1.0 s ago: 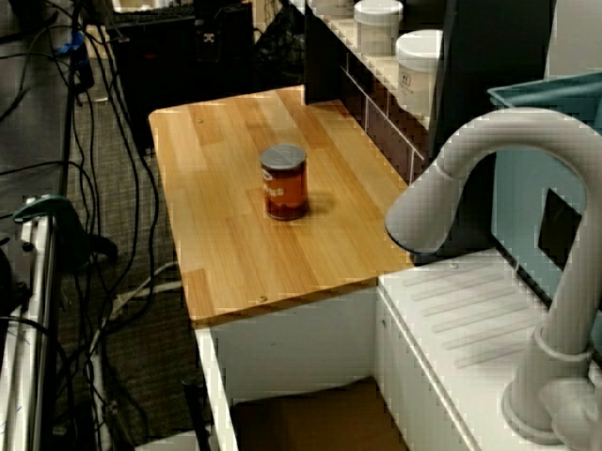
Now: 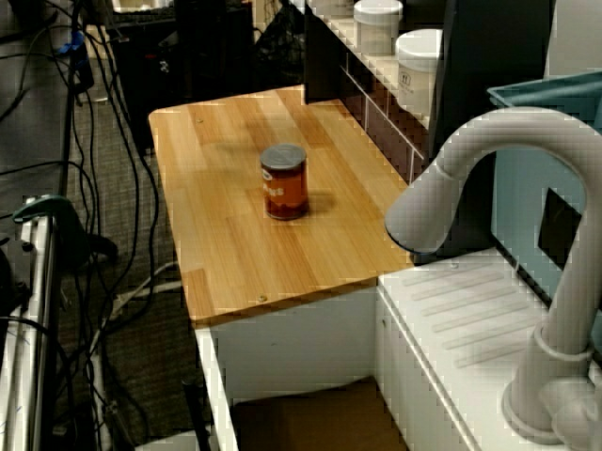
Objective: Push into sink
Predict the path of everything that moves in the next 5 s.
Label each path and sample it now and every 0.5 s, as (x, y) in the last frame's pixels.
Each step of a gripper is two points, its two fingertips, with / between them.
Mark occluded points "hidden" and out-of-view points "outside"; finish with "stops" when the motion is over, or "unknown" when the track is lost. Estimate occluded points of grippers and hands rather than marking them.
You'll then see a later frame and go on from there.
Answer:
orange can of beans: (284, 182) (284, 182) (284, 182) (284, 182) (293, 204) (303, 224) (313, 244) (323, 266) (337, 329) (348, 405) (361, 402)
black robot gripper: (186, 98)/(220, 84) (203, 124)/(235, 106) (237, 154)/(268, 136) (241, 184)/(276, 164) (242, 217)/(279, 195) (243, 234)/(283, 213) (241, 252)/(284, 233) (230, 273)/(277, 258) (213, 287)/(264, 276) (212, 272)/(261, 257) (211, 255)/(256, 230)

